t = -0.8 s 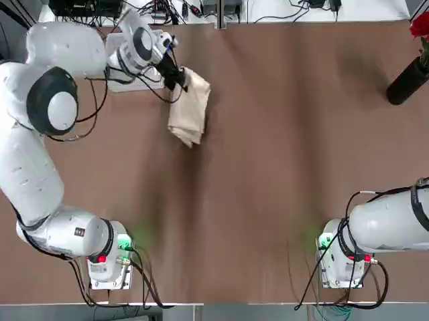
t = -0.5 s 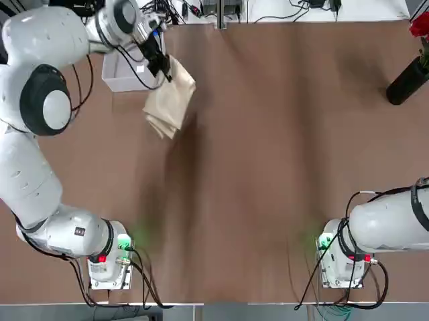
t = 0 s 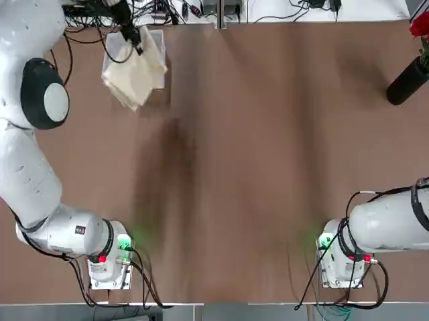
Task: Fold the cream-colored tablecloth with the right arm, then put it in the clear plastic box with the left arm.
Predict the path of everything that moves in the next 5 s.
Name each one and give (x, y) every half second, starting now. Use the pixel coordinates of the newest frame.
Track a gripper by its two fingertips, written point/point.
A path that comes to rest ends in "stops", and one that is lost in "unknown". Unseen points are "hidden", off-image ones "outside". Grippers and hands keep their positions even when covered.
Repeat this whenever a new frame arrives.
cream-colored tablecloth: (135, 70) (112, 57) (115, 61) (120, 60) (123, 61) (129, 58) (133, 57) stops
left gripper: (141, 55)/(139, 54) (121, 45)/(120, 44) (125, 52)/(124, 51) (131, 51)/(129, 49) (133, 52)/(132, 51) (137, 49)/(135, 47) (138, 42)/(137, 38) (137, 34)/(137, 28) outside outside outside

